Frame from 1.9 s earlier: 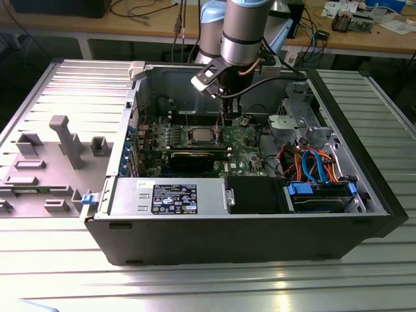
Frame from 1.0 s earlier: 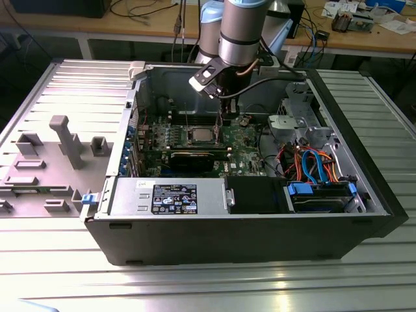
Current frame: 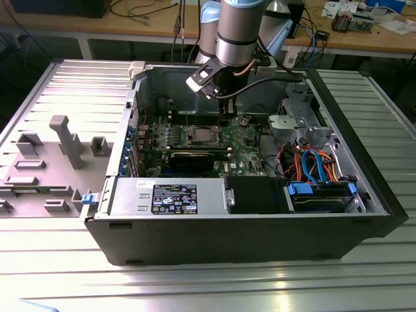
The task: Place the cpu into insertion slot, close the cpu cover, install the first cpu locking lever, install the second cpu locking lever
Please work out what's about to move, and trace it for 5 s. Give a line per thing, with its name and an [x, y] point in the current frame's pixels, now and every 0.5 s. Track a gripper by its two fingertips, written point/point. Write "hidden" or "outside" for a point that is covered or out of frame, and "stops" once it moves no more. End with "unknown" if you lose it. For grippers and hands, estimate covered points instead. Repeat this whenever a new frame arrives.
gripper: [222, 125]/[222, 125] [221, 125]/[221, 125] [220, 125]/[220, 125] [220, 125]/[220, 125] [220, 125]/[220, 125] [220, 125]/[220, 125] [219, 125]/[219, 125] [217, 125]/[217, 125] [216, 126]/[216, 126] [211, 127]/[211, 127] [209, 130]/[209, 130]

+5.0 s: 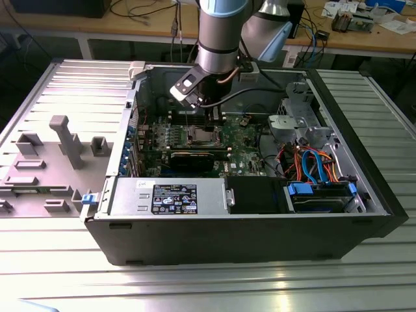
metal CPU locking lever: [210, 131] [210, 131] [209, 131] [209, 132] [208, 132] [207, 132] [206, 133] [206, 133] [205, 133] [204, 134] [202, 136]
gripper: [209, 130]/[209, 130] [208, 130]/[208, 130] [208, 130]/[208, 130] [208, 130]/[208, 130] [206, 131]/[206, 131] [203, 131]/[203, 131] [203, 132]/[203, 132] [203, 132]/[203, 132] [202, 132]/[202, 132] [199, 132]/[199, 132] [197, 132]/[197, 132]

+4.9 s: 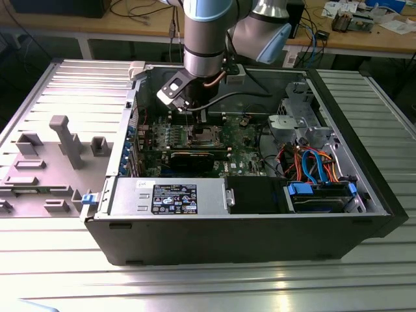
gripper: [197, 132]/[197, 132] [194, 132]/[194, 132] [194, 134]/[194, 134] [194, 135]/[194, 135] [194, 133]/[194, 133] [202, 134]/[201, 133] [202, 134]/[202, 133] [202, 134]/[202, 133] [202, 133]/[202, 132] [202, 126]/[202, 125] [203, 120]/[203, 120]

